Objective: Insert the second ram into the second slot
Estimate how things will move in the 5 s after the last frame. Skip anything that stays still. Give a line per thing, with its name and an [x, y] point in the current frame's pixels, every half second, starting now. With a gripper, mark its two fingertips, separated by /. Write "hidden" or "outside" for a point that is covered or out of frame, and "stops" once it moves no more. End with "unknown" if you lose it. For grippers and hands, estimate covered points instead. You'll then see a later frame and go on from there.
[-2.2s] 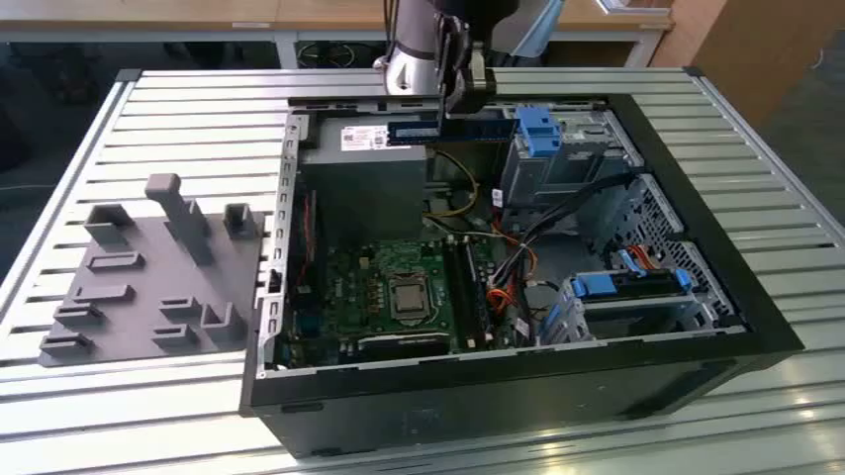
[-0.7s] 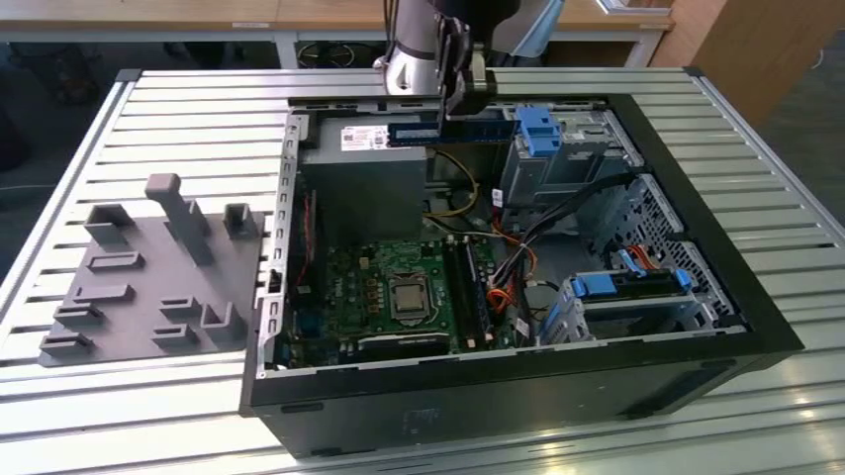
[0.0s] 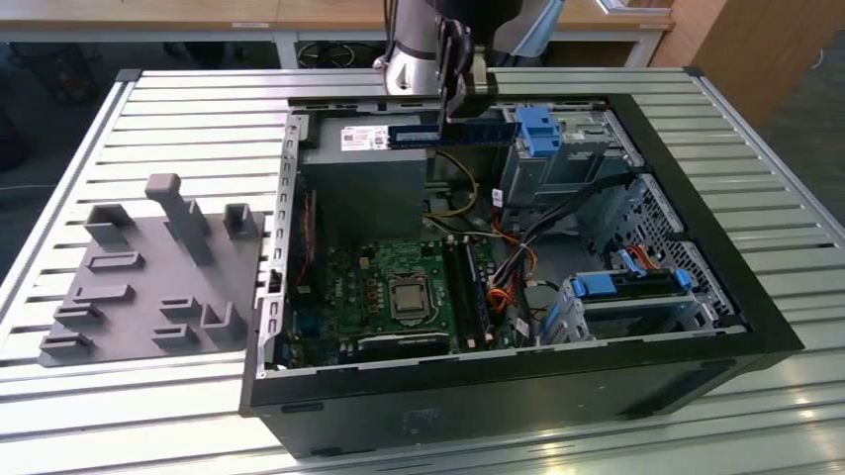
blue RAM stick: [453, 135] [454, 138] [455, 142] [456, 146] [457, 150] [458, 153] [459, 156] [459, 160] stops
gripper: [451, 134]/[451, 137] [451, 136]/[452, 139] [452, 140]/[453, 143] [453, 145]/[454, 147] [454, 149]/[455, 151] [455, 153]/[455, 156] [455, 156]/[456, 159] [456, 159]/[457, 162] stops

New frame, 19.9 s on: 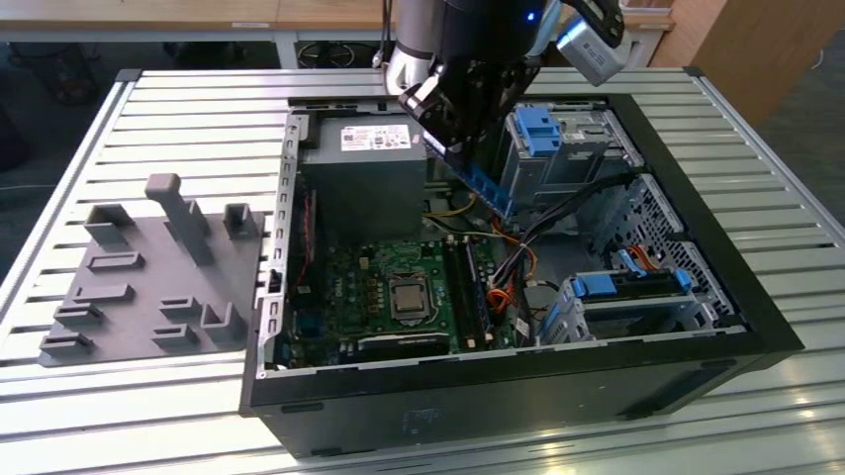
blue RAM stick: [466, 169] [466, 169] [466, 170] [466, 171] [466, 172] [466, 173] [466, 174] [466, 176] [467, 183] [467, 191] [467, 195]
gripper: [463, 163]/[461, 165] [464, 163]/[461, 165] [465, 164]/[461, 165] [465, 165]/[462, 166] [466, 166]/[462, 166] [466, 166]/[462, 167] [467, 167]/[463, 167] [467, 169]/[463, 169] [469, 176]/[465, 177] [468, 181]/[464, 181] [467, 184]/[464, 185]

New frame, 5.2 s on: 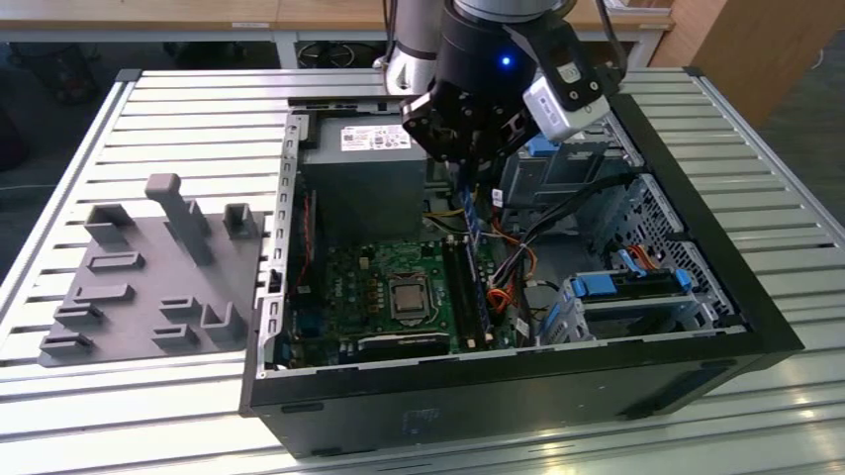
blue RAM stick: [467, 197] [467, 198] [467, 200] [467, 202] [467, 204] [467, 206] [467, 208] [468, 212] [469, 216] [469, 222] [469, 226]
gripper: [467, 185]/[464, 185] [467, 186]/[463, 186] [467, 187]/[463, 187] [467, 187]/[463, 187] [467, 189]/[463, 190] [467, 193]/[463, 193] [468, 197]/[464, 197] [467, 199]/[464, 200] [469, 204]/[465, 205] [468, 210]/[465, 210] [468, 212]/[464, 213]

